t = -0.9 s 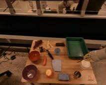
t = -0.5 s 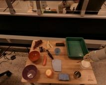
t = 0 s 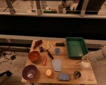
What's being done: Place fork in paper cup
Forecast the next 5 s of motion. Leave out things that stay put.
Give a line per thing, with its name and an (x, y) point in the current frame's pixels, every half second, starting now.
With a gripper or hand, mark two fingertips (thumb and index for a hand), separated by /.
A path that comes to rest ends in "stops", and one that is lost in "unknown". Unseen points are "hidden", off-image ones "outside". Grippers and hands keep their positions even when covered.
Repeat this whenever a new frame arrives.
dark fork: (81, 61) (84, 60) (87, 60) (89, 59) (91, 61) (90, 62) (90, 62) (89, 62) (88, 62) (88, 62) (87, 64)
right robot hand: (84, 61)/(82, 59) (86, 60)/(84, 58) (89, 60)/(87, 58) (91, 60)/(90, 58) (93, 62)/(91, 59) (91, 63)/(90, 60) (91, 62)/(89, 60) (91, 62)/(88, 60) (90, 62)/(87, 59) (90, 62)/(87, 59) (90, 63)/(87, 59)
robot's right gripper: (83, 60)/(83, 59) (85, 59)/(85, 57) (89, 57)/(88, 56) (92, 57)/(91, 55) (93, 61)/(93, 59) (91, 61)/(91, 60) (91, 61)/(90, 60) (91, 61)/(90, 60) (90, 61)/(89, 60) (91, 65)/(87, 56) (93, 67)/(86, 54)

